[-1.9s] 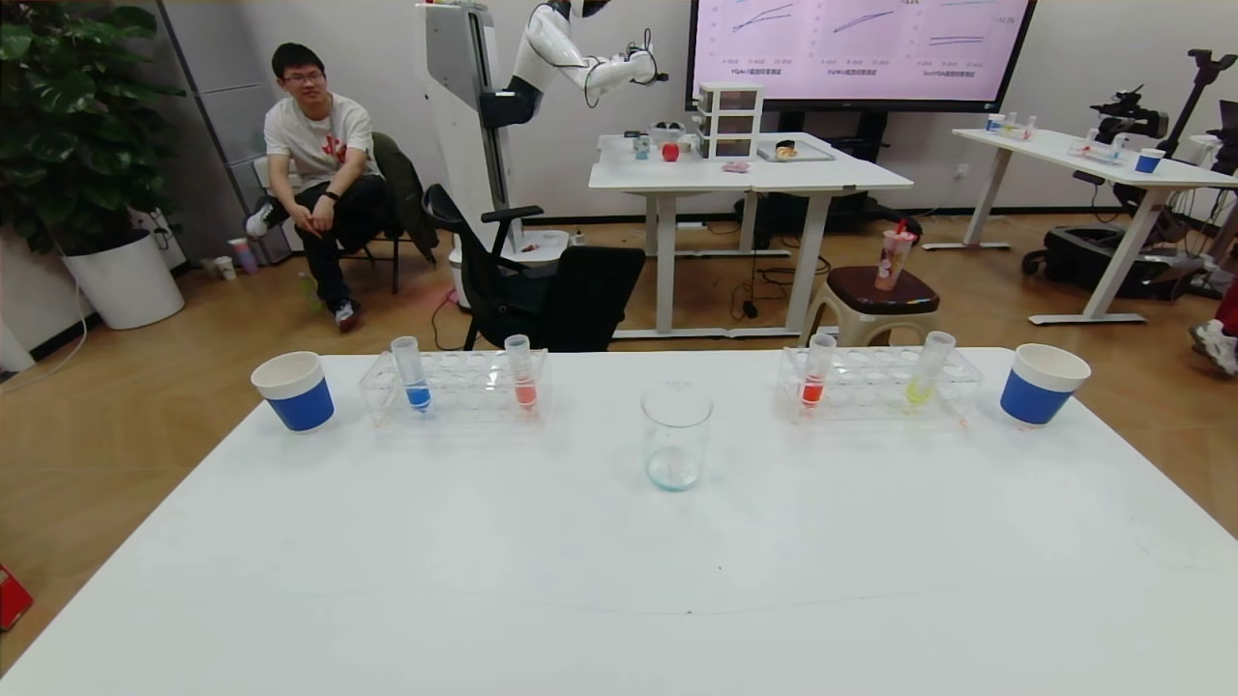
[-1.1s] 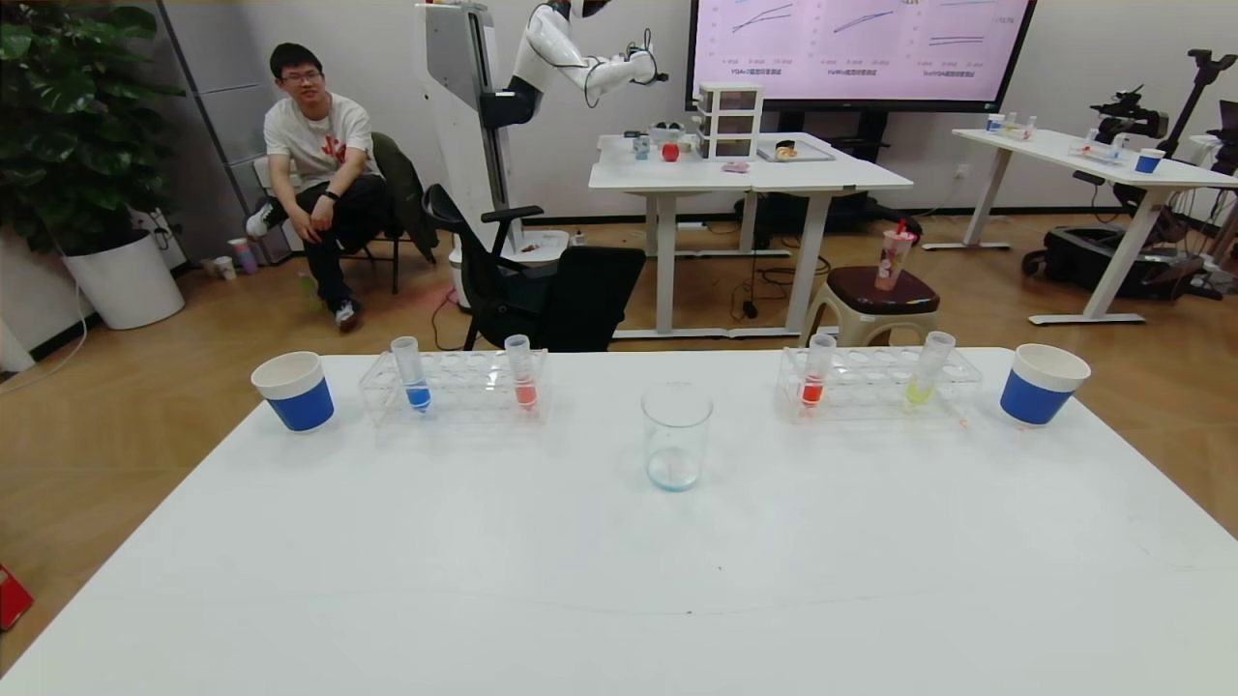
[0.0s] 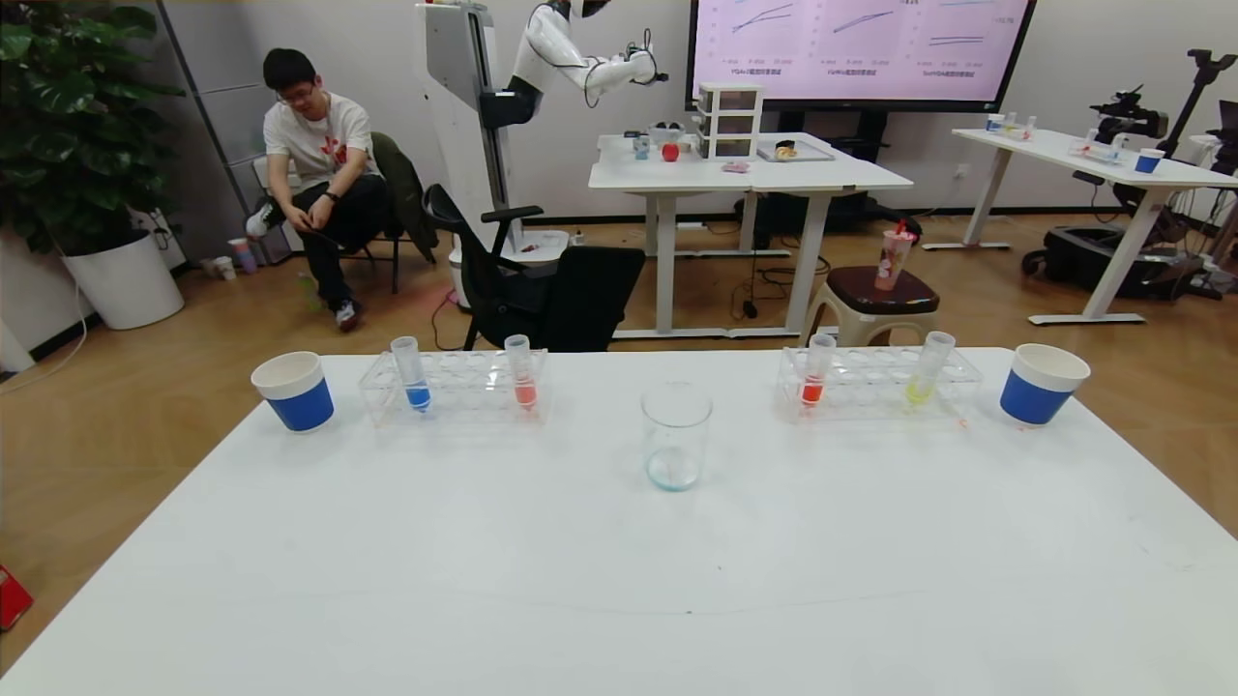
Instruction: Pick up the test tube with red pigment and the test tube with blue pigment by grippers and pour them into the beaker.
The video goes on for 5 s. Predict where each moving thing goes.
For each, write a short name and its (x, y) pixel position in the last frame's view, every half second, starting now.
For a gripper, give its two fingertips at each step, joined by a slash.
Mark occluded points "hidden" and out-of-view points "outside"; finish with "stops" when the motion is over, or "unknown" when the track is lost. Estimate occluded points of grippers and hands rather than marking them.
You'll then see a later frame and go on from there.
test tube with red pigment: (816, 373) (816, 373) (816, 373) (816, 373) (816, 373) (819, 371) (823, 354) (821, 319) (774, 317) (728, 316) (698, 327)
robot's right gripper: outside (926, 281)/(1020, 274) (808, 326)/(881, 321) (785, 338)/(852, 335) (780, 344)/(846, 341) (812, 333)/(824, 333) (813, 320)/(831, 319) (822, 263)/(841, 261) (756, 248)/(774, 241) (689, 282)/(703, 262) (670, 323)/(681, 299)

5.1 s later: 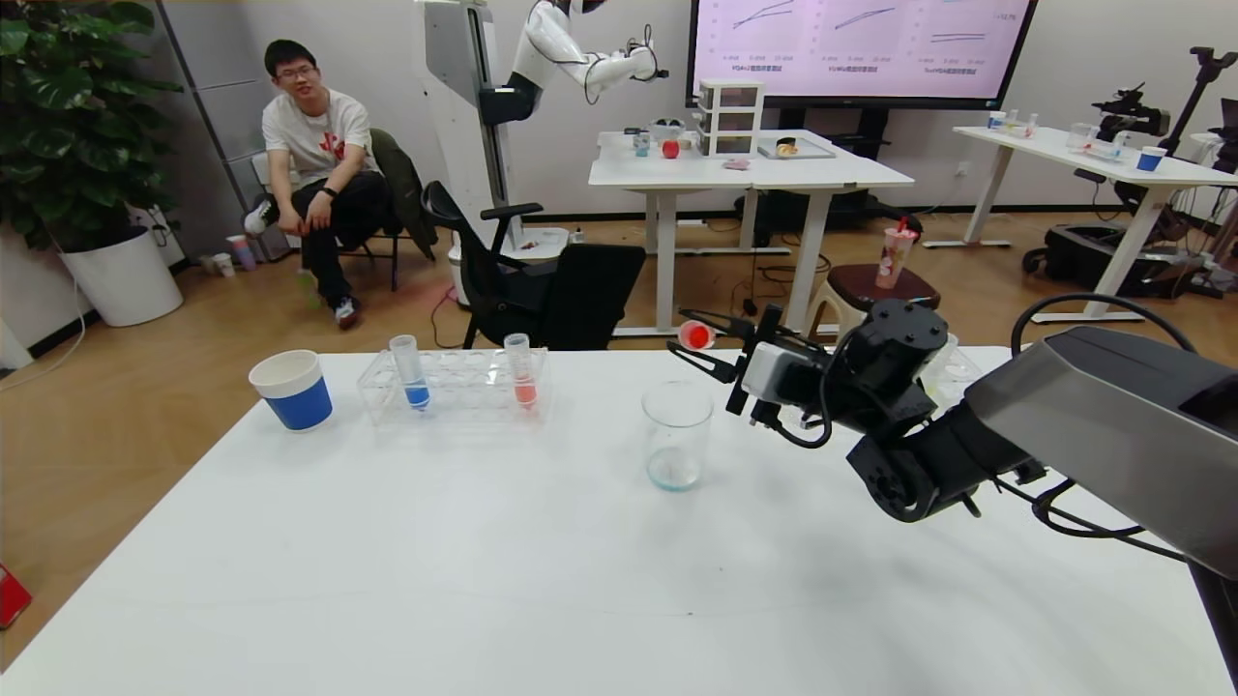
test tube with red pigment: (696, 334) (704, 308) (706, 311) (703, 315) (700, 317) (696, 318) (698, 320) (727, 316) (756, 312) (794, 312) (872, 294)
robot's right gripper: (670, 331)/(680, 308) (681, 307)/(690, 284) (679, 316)/(686, 294) (674, 324)/(681, 304) (674, 325)/(680, 306) (668, 333)/(672, 317) (663, 335)/(667, 319) (682, 269)/(693, 247) (743, 224)/(766, 212) (777, 269)/(800, 263) (857, 245)/(880, 241)

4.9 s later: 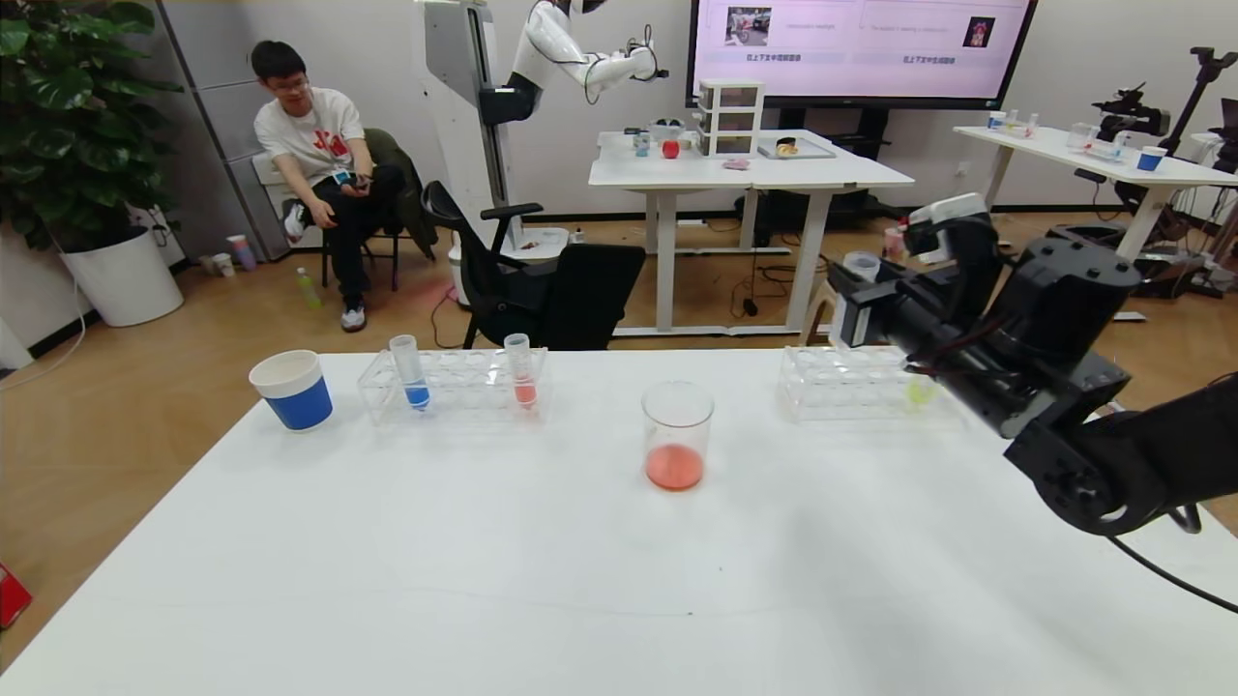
test tube with red pigment: (851, 302) (1003, 247) (1042, 280) (1073, 318) (1075, 348) (1054, 370) (1047, 378) stops
robot's right gripper: (839, 254)/(863, 249) (994, 193)/(1019, 192) (1097, 228)/(1123, 227) (1092, 276)/(1116, 276) (1069, 309)/(1093, 310) (1039, 300)/(1125, 302) (1000, 268)/(1085, 265) (931, 217)/(1018, 210) (1098, 128)/(1220, 122) outside outside

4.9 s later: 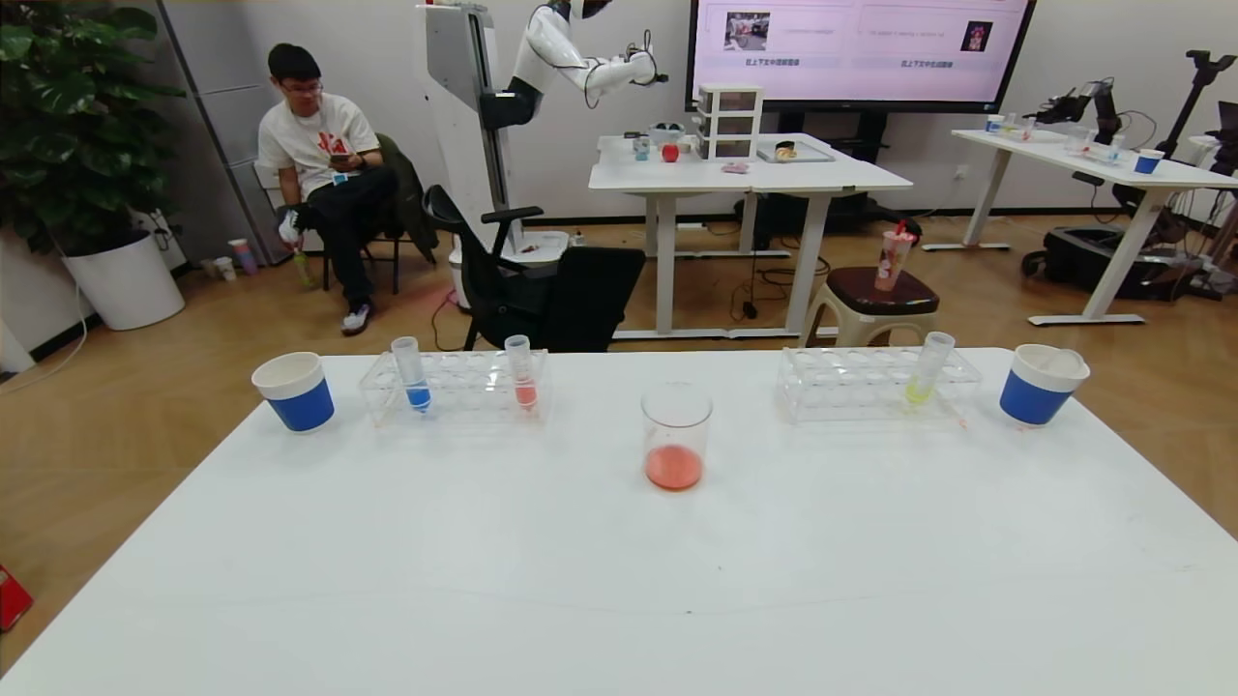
robot's left gripper: outside outside outside outside outside/(155, 411) (243, 338)/(347, 336) (333, 364)/(414, 360) (364, 354)/(437, 350) (375, 355)/(447, 352) (409, 351)/(421, 350) (404, 336)/(423, 336)

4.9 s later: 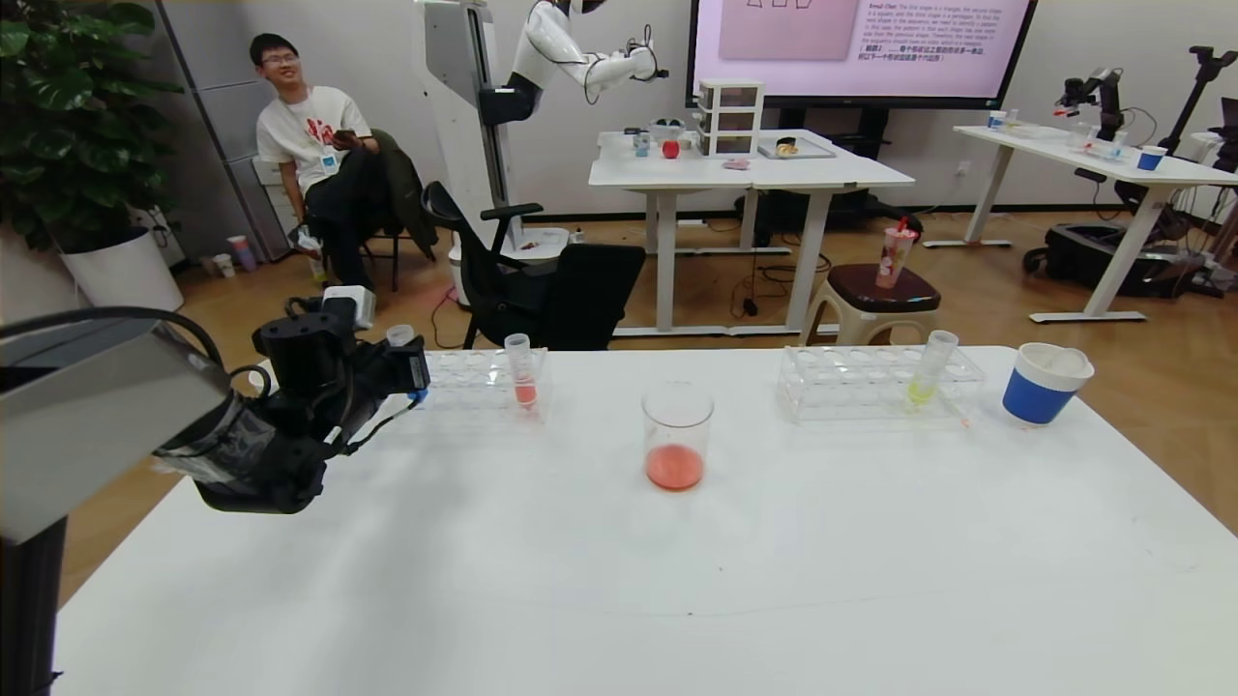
test tube with blue pigment: (408, 365) (406, 313) (482, 293) (564, 276) (605, 289) (637, 297) (650, 309) stops
robot's left gripper: (404, 340)/(424, 340) (398, 287)/(419, 287) (462, 239)/(483, 241) (572, 236)/(592, 246) (633, 265)/(648, 282) (667, 268)/(676, 290) (684, 296)/(687, 319) (682, 314)/(683, 334) stops

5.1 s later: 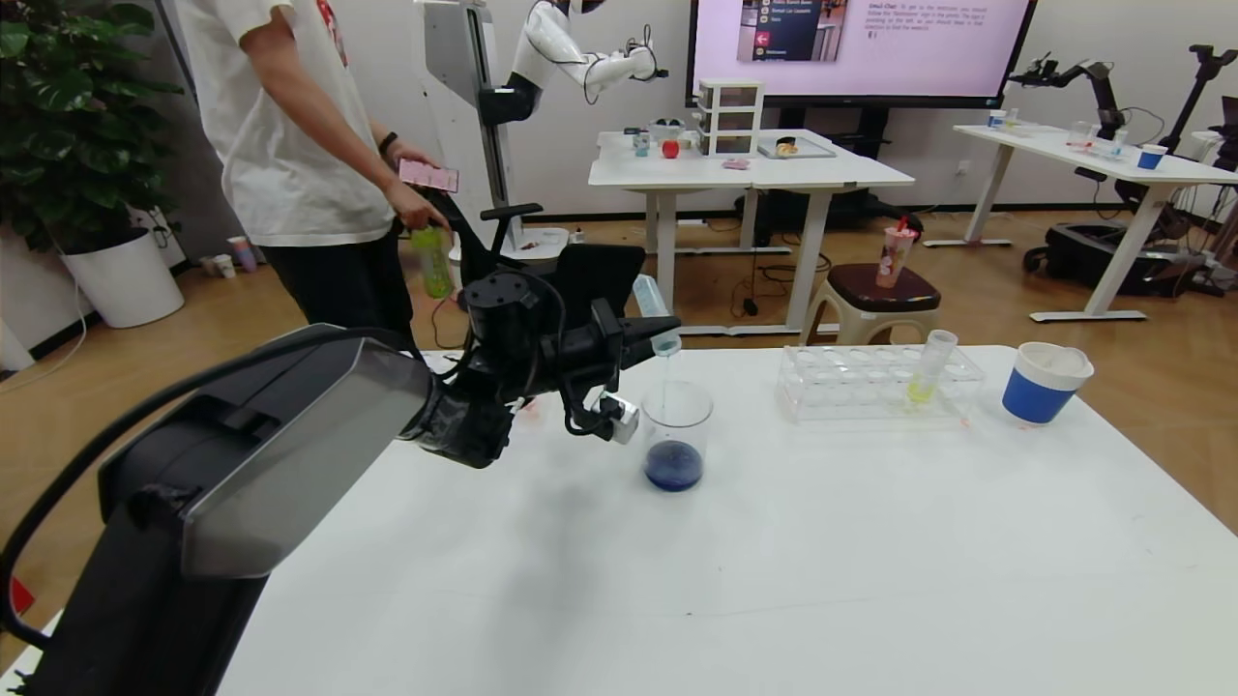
test tube with blue pigment: (656, 315) (637, 285) (586, 235) (526, 233) (416, 252) (300, 283) (244, 318) (275, 358) (293, 383) stops
robot's left gripper: (684, 323)/(680, 338) (669, 266)/(673, 287) (576, 181)/(599, 189) (536, 211)/(559, 210) (389, 223)/(412, 221) (219, 256)/(244, 252) (230, 292)/(254, 287) (270, 343)/(291, 339) (256, 363)/(325, 352) (247, 314)/(330, 303) (362, 254)/(445, 248)

